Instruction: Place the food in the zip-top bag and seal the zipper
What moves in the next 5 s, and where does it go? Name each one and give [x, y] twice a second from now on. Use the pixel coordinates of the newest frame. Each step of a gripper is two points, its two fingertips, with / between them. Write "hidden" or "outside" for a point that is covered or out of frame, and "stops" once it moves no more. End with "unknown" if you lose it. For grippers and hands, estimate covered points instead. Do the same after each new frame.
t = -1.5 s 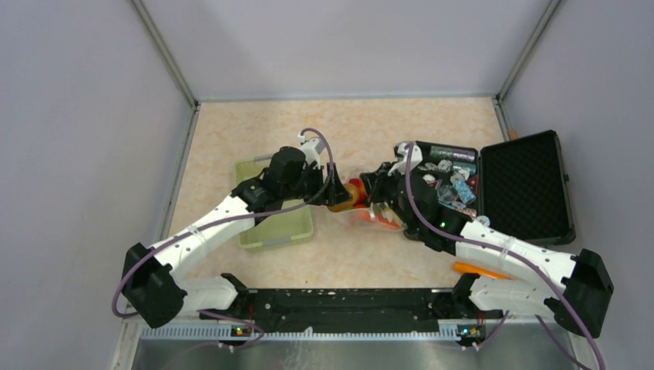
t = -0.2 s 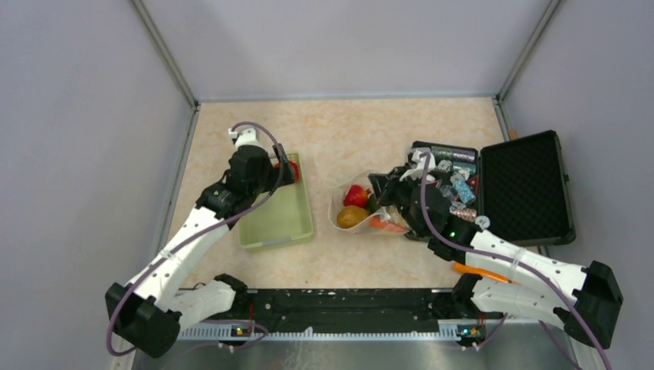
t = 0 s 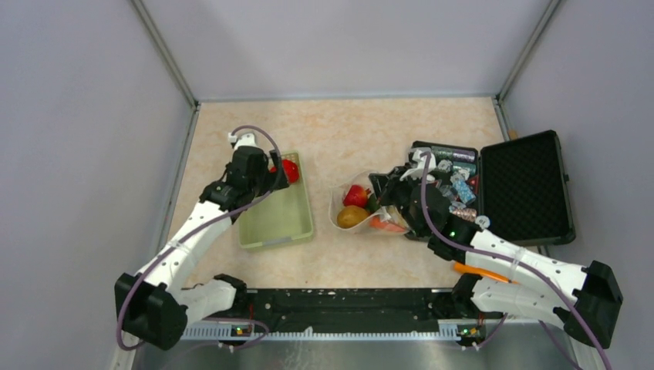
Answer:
red bell pepper: [286, 172] [286, 173] [285, 174] [285, 175] [283, 181] [280, 188] [284, 187] [301, 188] [334, 204] [352, 203] [356, 202]
robot's left gripper: [256, 185]/[284, 177] [263, 181]/[288, 170] [264, 178]/[288, 167] [270, 180]/[290, 171] [269, 186]/[288, 177] [265, 201]/[284, 191] [266, 196]/[284, 187] [284, 189]/[299, 188] [320, 203]/[333, 210] [335, 202]/[352, 207] [329, 193]/[352, 201]

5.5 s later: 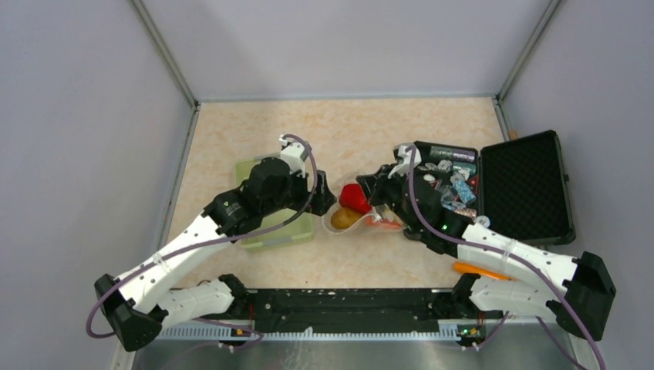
red bell pepper: [355, 198] [352, 200] [345, 204] [332, 196] [330, 193] [330, 193] [330, 192] [329, 192] [328, 192] [326, 191] [323, 195]
clear zip-top bag: [364, 204] [360, 207] [351, 212] [337, 203] stops
brown potato: [345, 218] [342, 220] [332, 221] [326, 216] stops
orange carrot: [384, 224] [379, 225] [369, 235] [353, 227] [349, 221] [349, 221] [351, 219] [352, 218] stops
yellow lemon: [390, 216] [387, 217] hidden hidden hidden hidden hidden hidden hidden [353, 219] [355, 221]
dark green vegetable: hidden hidden hidden [349, 213] [346, 207] [347, 206] [349, 205] [349, 204] [348, 202] stops
robot's left gripper: [308, 191]/[335, 198] [311, 193]/[329, 199] [316, 192]/[318, 192] [312, 177]/[312, 177] [310, 174]/[310, 174] [313, 175]/[313, 175] [311, 174]/[311, 174] [312, 174]/[312, 174] [309, 174]/[309, 174] [309, 174]/[309, 173] [288, 160]/[319, 164]
robot's right gripper: [357, 177]/[358, 176] [352, 181]/[353, 181] [352, 187]/[353, 187] [352, 196]/[368, 182] [356, 238]/[366, 218] [350, 211]/[353, 206] [356, 213]/[365, 200] [356, 209]/[362, 202] [361, 207]/[363, 203] [362, 206]/[362, 206] [360, 200]/[361, 199]

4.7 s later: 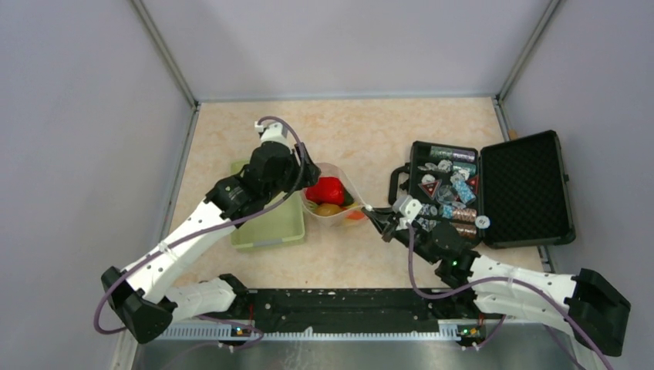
red bell pepper: [325, 191] [322, 198] [328, 199] [331, 202] [333, 206] [333, 206] [337, 206] [342, 206] [346, 207] stops
clear zip-top bag: [333, 196] [334, 204] [341, 214] [345, 218] [347, 217] [347, 216] [350, 217] [354, 218] [357, 219] stops
brown potato: [327, 210] [325, 216] [330, 223] [333, 225] [334, 223] [334, 222] [336, 221] stops
orange carrot: [354, 216] [357, 218] [356, 232] [362, 233] [370, 231] [371, 229] [372, 228] [374, 226] [375, 228] stops
yellow lemon: [353, 219] [358, 223] [357, 239] [364, 239] [370, 236] [372, 234] [374, 234] [377, 233] [380, 236] stops
dark green vegetable: [346, 199] [343, 200] [350, 217] [356, 219] [359, 218] [359, 217] [361, 216] [364, 214] [367, 215] stops
robot's left gripper: [299, 174]/[318, 170] [299, 149]/[327, 166] [338, 172]/[347, 201] [366, 194]/[367, 210] [366, 200]/[366, 201] [363, 198]/[363, 198] [364, 195]/[364, 195] [368, 197]/[368, 198] [364, 194]/[364, 195] [362, 193]/[362, 194] [358, 195]/[358, 196]
robot's right gripper: [362, 207]/[362, 207] [354, 201]/[354, 200] [351, 204]/[351, 204] [357, 203]/[357, 202] [360, 203]/[360, 202] [366, 199]/[366, 198] [358, 213]/[366, 190] [354, 197]/[355, 195] [362, 194]/[362, 194] [361, 203]/[367, 192] [359, 196]/[359, 195]

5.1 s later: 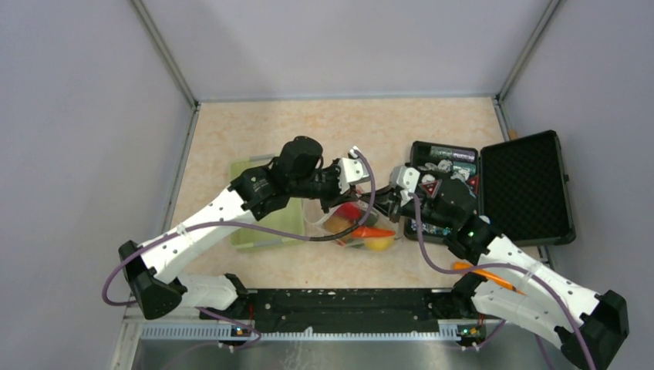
clear zip-top bag: [358, 222] [358, 223] [359, 222] [359, 222] [360, 223] [360, 223] [360, 222] [356, 215] [349, 210] [346, 212] [348, 218]
yellow lemon: [378, 240] [378, 241] [379, 241] [380, 240] [379, 240] [379, 241] [380, 240] [379, 231] [376, 222] [375, 223] [375, 231]
dark green vegetable: [369, 220] [370, 221] [370, 219] [370, 217] [371, 218] [371, 219] [371, 218] [366, 209] [361, 204] [360, 207] [361, 213]
robot's right gripper: [360, 196]/[360, 195] [358, 199]/[359, 197] [358, 198]/[358, 198] [363, 192]/[363, 192] [360, 197]/[362, 191] [358, 195]/[358, 194] [362, 190]/[362, 189] [368, 185]/[368, 185] [364, 201]/[373, 185] [359, 196]/[367, 178] [357, 201]/[361, 187]

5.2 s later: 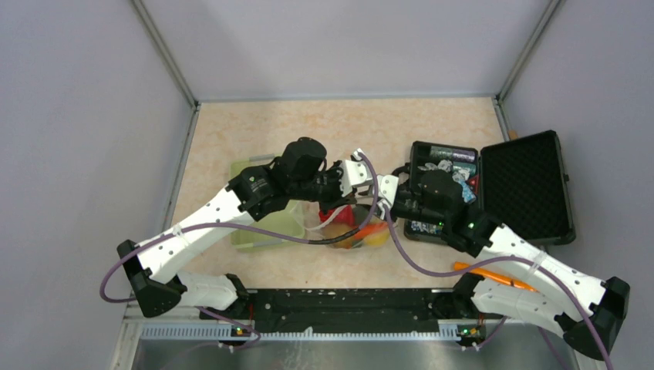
robot's left gripper: [356, 200]/[356, 201] [356, 202]/[356, 202] [354, 199]/[354, 200] [346, 198]/[347, 198] [337, 197]/[337, 198] [333, 196]/[333, 196] [343, 205]/[344, 205] [345, 206]/[345, 207] [344, 205]/[344, 206] [335, 206]/[335, 207] [329, 204]/[330, 205]
robot's right gripper: [355, 203]/[357, 195] [356, 201]/[357, 200] [359, 196]/[359, 196] [363, 193]/[363, 193] [370, 191]/[370, 191] [370, 194]/[371, 192] [354, 208]/[358, 193] [353, 204]/[354, 201] [354, 202]/[354, 202] [357, 202]/[357, 201] [362, 198]/[362, 198]

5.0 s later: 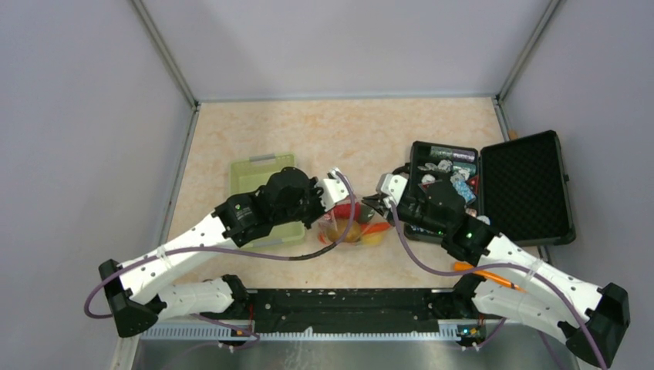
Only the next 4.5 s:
red bell pepper: [345, 212] [344, 211] [344, 209] [344, 208] [344, 208] [346, 205] [353, 191] [355, 184] stops
clear zip-top bag: [353, 224] [354, 223] [355, 222] [354, 222] [354, 222] [357, 220] [360, 203] [363, 194] stops
brown potato: [342, 230] [345, 230] [345, 230] [345, 230] [344, 229] [344, 225] [352, 196] [355, 181] stops
orange carrot: [373, 229] [374, 231] [375, 231] [375, 231] [375, 232] [376, 233] [374, 215] [375, 201] stops
yellow lemon: [372, 236] [373, 239] [373, 239] [373, 239] [373, 240] [373, 241] [375, 231] [376, 221] stops
dark green vegetable: [365, 215] [366, 216] [367, 216] [367, 216] [367, 217] [369, 217] [351, 225] [351, 215] stops
robot's left gripper: [329, 204]/[329, 205] [320, 206]/[320, 206] [310, 206]/[310, 207] [304, 207]/[304, 208] [302, 206]/[302, 206] [296, 188]/[314, 215] [280, 162]/[309, 183] [273, 159]/[304, 174] [241, 161]/[272, 153] [230, 176]/[257, 160]
robot's right gripper: [362, 198]/[363, 198] [364, 197]/[364, 196] [364, 196]/[365, 195] [364, 196]/[365, 195] [364, 196]/[364, 196] [366, 193]/[366, 193] [366, 193]/[372, 184] [378, 183]/[394, 172] [405, 171]/[428, 174] [405, 177]/[426, 181]

